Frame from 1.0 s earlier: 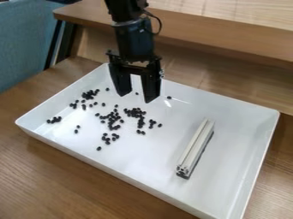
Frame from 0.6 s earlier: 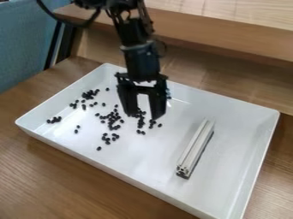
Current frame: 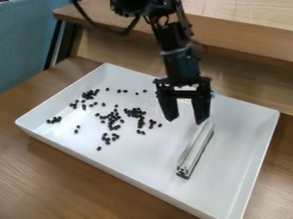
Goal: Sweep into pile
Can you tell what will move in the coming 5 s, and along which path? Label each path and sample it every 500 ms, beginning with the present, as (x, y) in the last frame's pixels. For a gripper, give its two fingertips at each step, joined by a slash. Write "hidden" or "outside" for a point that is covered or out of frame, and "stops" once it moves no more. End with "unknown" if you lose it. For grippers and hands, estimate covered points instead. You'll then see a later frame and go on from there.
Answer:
silver aluminum bar: (195, 148) (195, 148) (195, 148) (196, 147) (194, 144) (184, 136) (158, 126) (128, 119) (104, 117) (95, 110) (90, 107)
small black beans: (109, 115) (109, 115) (109, 115) (109, 115) (109, 115) (109, 115) (108, 115) (104, 113) (94, 109) (89, 107) (86, 105)
black robot gripper: (172, 120)/(201, 123) (172, 126)/(201, 132) (183, 140)/(215, 149) (188, 146)/(214, 156) (188, 144)/(204, 152) (179, 136)/(194, 145) (152, 125)/(165, 133) (122, 117)/(136, 125) (100, 115)/(113, 123) (91, 109)/(103, 117) (87, 105)/(98, 112)

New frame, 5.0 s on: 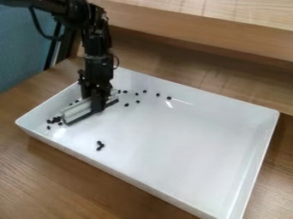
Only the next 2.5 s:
silver aluminum bar: (90, 107) (86, 109) (81, 115) stops
black robot gripper: (87, 105)/(98, 112) (83, 107)/(95, 115) (77, 112)/(92, 120) (74, 107)/(94, 114) (74, 89)/(95, 94) (122, 100)/(144, 105)

